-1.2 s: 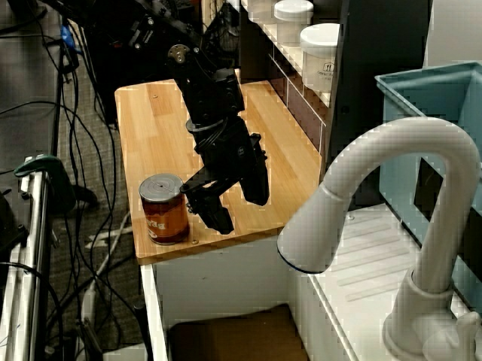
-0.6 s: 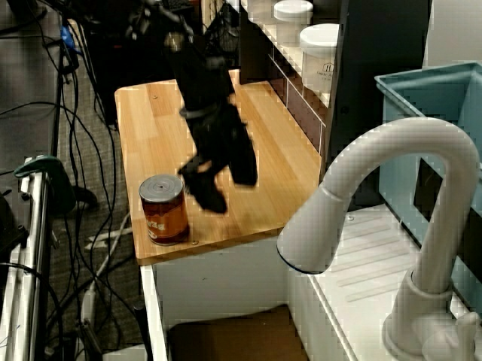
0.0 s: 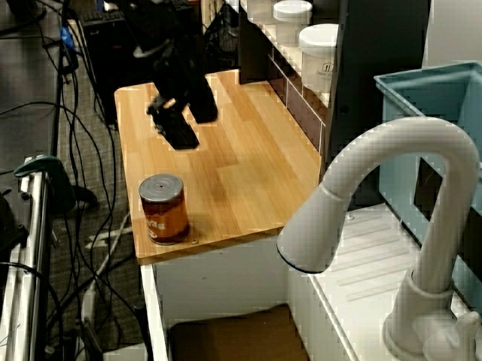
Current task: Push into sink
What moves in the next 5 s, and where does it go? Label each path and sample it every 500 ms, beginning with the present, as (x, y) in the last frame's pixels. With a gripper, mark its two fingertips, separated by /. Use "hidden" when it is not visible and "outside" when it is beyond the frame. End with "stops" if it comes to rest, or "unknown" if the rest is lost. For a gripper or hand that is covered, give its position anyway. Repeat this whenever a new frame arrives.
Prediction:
orange can of beans: (164, 210) (164, 210) (164, 210) (164, 210) (171, 214) (213, 270) (254, 326) (279, 350) stops
black robot gripper: (191, 147)/(210, 120) (138, 144)/(162, 118) (103, 170)/(137, 144) (108, 218)/(143, 186) (122, 235)/(155, 202) (151, 242)/(182, 209) (181, 249)/(210, 217) (192, 254)/(221, 222) stops

